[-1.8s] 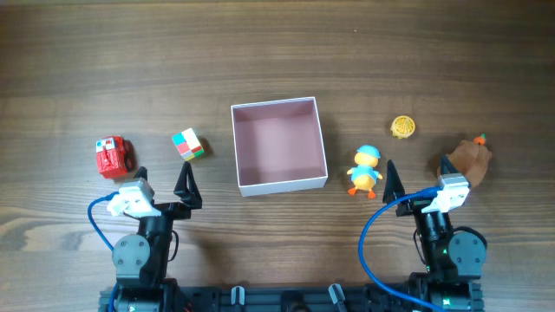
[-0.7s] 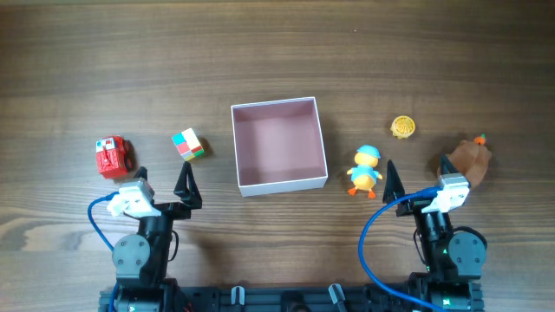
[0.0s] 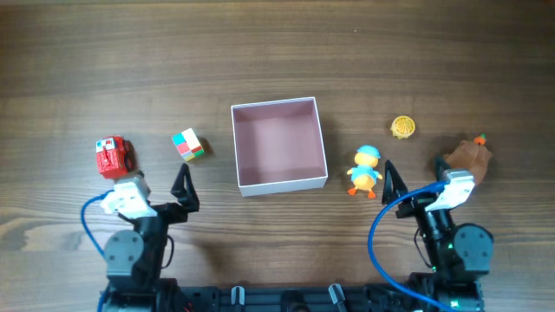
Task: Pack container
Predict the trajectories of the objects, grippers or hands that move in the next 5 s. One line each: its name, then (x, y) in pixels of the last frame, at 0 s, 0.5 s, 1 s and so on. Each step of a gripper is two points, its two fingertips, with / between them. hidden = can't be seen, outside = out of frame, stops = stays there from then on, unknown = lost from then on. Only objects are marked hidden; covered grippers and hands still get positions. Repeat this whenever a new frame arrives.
red toy truck: (114, 157) (114, 157) (114, 157) (113, 158) (112, 159) (111, 160) (123, 136) (153, 128) (196, 129) (238, 131) (250, 132)
robot's left gripper: (142, 171)/(184, 165) (85, 168)/(132, 142) (84, 169)/(123, 144) (94, 161)/(128, 142) (97, 164)/(132, 146) (103, 163)/(128, 150) (110, 162)/(128, 152) (228, 92)/(251, 92) (241, 125)/(261, 125) (236, 128)/(258, 127) (237, 122)/(264, 122)
robot's right gripper: (389, 162)/(433, 157) (388, 138)/(431, 142) (384, 143)/(426, 148) stops

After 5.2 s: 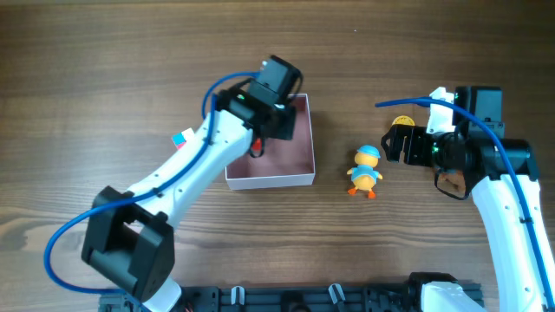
red toy truck: (250, 132) (246, 133) (239, 133) (236, 133) stops
multicolored puzzle cube: (188, 144) (188, 144) (188, 144) hidden (188, 144) (188, 144) (189, 146) (190, 147) (201, 121) (264, 124) (258, 123)
robot's left gripper: (270, 118)/(284, 120) (258, 125)/(260, 125) (264, 119)/(266, 120) (254, 117)/(254, 117) (256, 116)/(256, 116) (155, 119)/(190, 107) (171, 150)/(202, 134) (182, 148)/(199, 139) (189, 100)/(209, 91) (251, 121)/(270, 118) (247, 120)/(269, 115)

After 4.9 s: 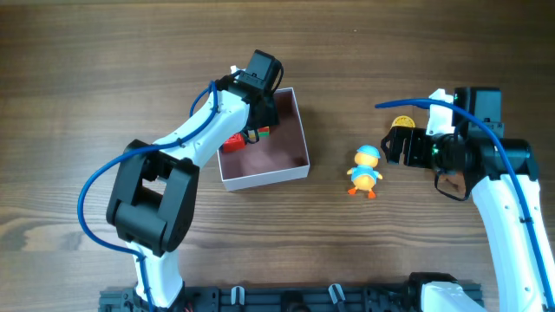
red toy truck: (232, 132) (232, 132) (232, 132) (232, 132) (232, 132) (232, 132) (236, 134) (241, 137) stops
toy duck with blue hat: (365, 171) (365, 171) (365, 171) (364, 166) (361, 142) (358, 118) (334, 118) (305, 126) (286, 132) (287, 134) hidden
white box with pink interior: (259, 139) (259, 139) (259, 139) (259, 139) (259, 139) (259, 139) (264, 139) (270, 139) stops
robot's left gripper: (247, 120)/(269, 115) (253, 112)/(277, 110) (137, 106)/(171, 86) (114, 113)/(145, 89) stops
robot's right gripper: (384, 143)/(426, 148) (384, 143)/(426, 148) (388, 112)/(436, 118) (347, 163)/(387, 172) (353, 172)/(376, 176) (363, 152)/(364, 152) (277, 116)/(278, 115) (286, 128)/(289, 127) (275, 134)/(299, 128) (278, 139)/(292, 135) (285, 158)/(299, 155)

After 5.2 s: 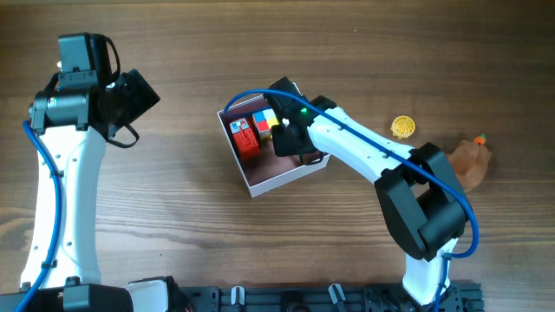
red toy truck: (245, 139) (246, 137) (243, 136) (241, 135) (242, 132) (243, 129) stops
robot's left gripper: (116, 117)/(148, 93) (116, 117)/(148, 94) (130, 124)/(156, 106) (194, 139)/(215, 131) (197, 120)/(220, 110) (197, 117)/(221, 108) (198, 114)/(222, 104) (170, 110)/(205, 96) (147, 120)/(185, 103) stops
robot's right gripper: (282, 145)/(299, 143) (289, 149)/(307, 147) (343, 112)/(364, 114) (339, 147)/(358, 148) (320, 162)/(337, 161) (328, 143)/(349, 143) (316, 161)/(333, 159) (339, 114)/(376, 114) (462, 138)/(496, 169) (442, 153)/(474, 180) (447, 163)/(460, 174)

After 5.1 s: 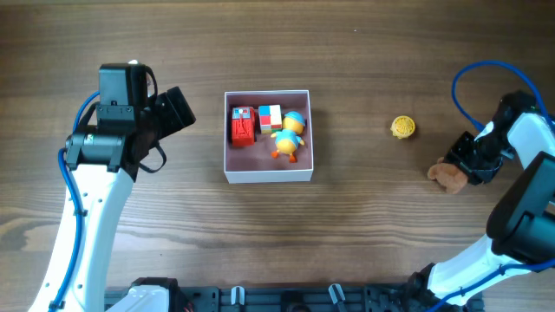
red toy truck: (243, 127) (243, 127) (243, 127) (243, 127) (246, 135) (248, 140) stops
multicolored puzzle cube: (270, 119) hidden hidden (270, 120) hidden (277, 135) stops
toy duck with blue hat: (289, 136) hidden hidden hidden (294, 157) hidden hidden hidden (294, 157) stops
brown plush animal: (457, 167) (337, 125) (260, 147) (258, 156) (257, 167) (256, 173) stops
white box with pink interior: (268, 136) (268, 136) (268, 136) (268, 137) (269, 147) (270, 153) stops
robot's left gripper: (147, 120)/(185, 103) (110, 129)/(142, 102) (100, 136)/(131, 107) (100, 138)/(131, 109) stops
robot's right gripper: (443, 165)/(456, 176) (296, 128)/(311, 115) (260, 154)/(269, 139) (265, 165)/(268, 148) (259, 181)/(261, 153) (262, 183)/(265, 141) (267, 172)/(267, 171) (278, 150)/(279, 150) (400, 101)/(440, 117) (389, 124)/(426, 136) (385, 124)/(421, 135)

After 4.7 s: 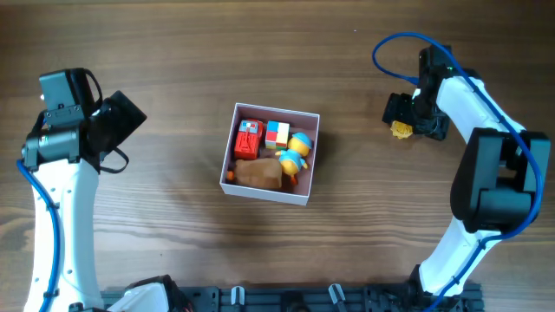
multicolored puzzle cube: (277, 135) (277, 135) (277, 135) (277, 135) (277, 135) (277, 135) (278, 138) (278, 138) (276, 131) (274, 125) (273, 123)
toy duck with blue hat: (294, 157) (294, 157) (294, 157) (294, 157) (294, 157) (294, 157) hidden (297, 158) (296, 150) (295, 142) (295, 140)
small yellow wheel: (402, 127) (403, 127) (403, 128) (403, 128) hidden hidden hidden (297, 185) hidden hidden hidden
white box with pink interior: (270, 153) (270, 153) (270, 153) (270, 153) (270, 153) (271, 154) (275, 156) (275, 156) (275, 150) (274, 143) (273, 141)
robot's right gripper: (388, 121)/(423, 133) (386, 125)/(420, 135) (394, 128)/(412, 133) (395, 128)/(411, 133) (311, 128)/(328, 115) (291, 186)/(304, 172) (288, 187)/(303, 170) (296, 158)/(299, 155) (290, 218)/(290, 218) (287, 194)/(289, 192) (280, 194)/(282, 192)

